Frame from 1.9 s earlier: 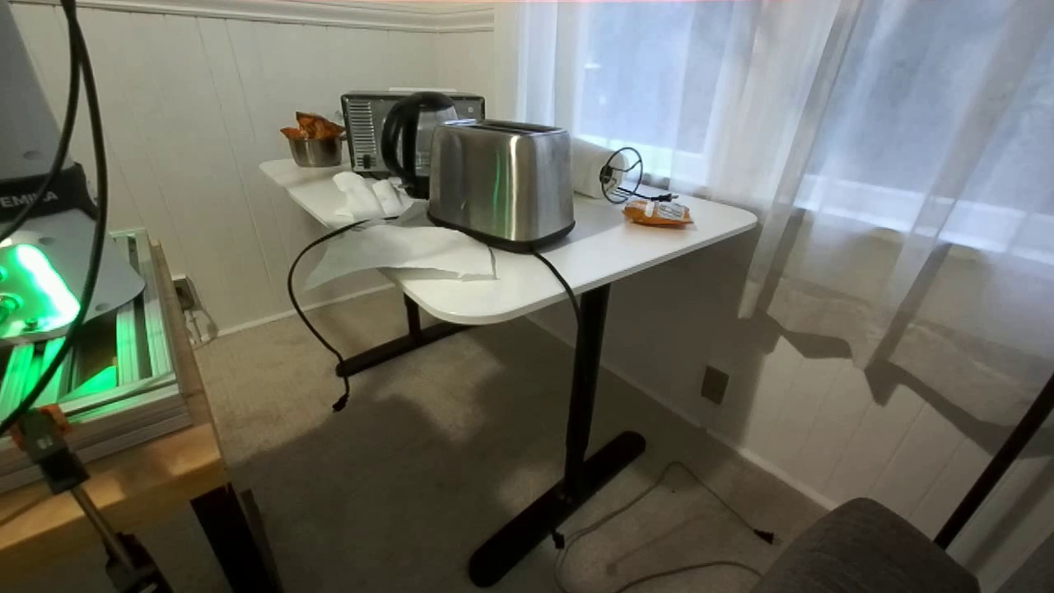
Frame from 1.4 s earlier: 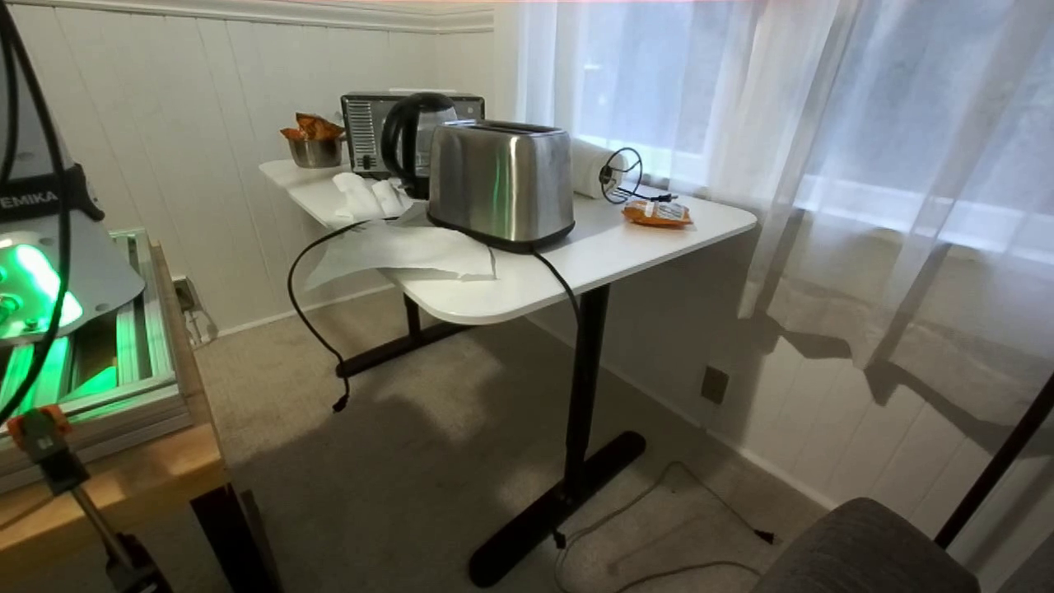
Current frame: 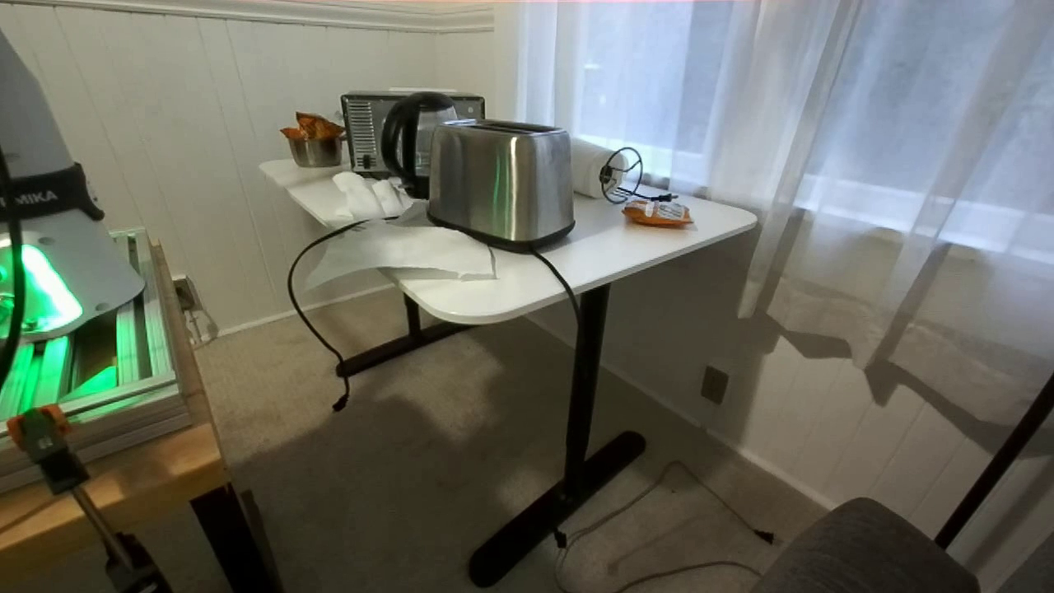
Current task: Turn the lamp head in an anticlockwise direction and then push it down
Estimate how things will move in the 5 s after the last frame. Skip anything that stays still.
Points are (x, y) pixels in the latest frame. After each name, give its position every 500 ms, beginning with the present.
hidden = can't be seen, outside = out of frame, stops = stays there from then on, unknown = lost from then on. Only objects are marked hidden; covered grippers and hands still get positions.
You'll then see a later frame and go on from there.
black floor lamp: (1000, 460) (1000, 460) (1000, 460) (1000, 460) (1000, 460) (999, 452) (999, 435) (998, 419) (998, 410) (997, 407) (1000, 436)

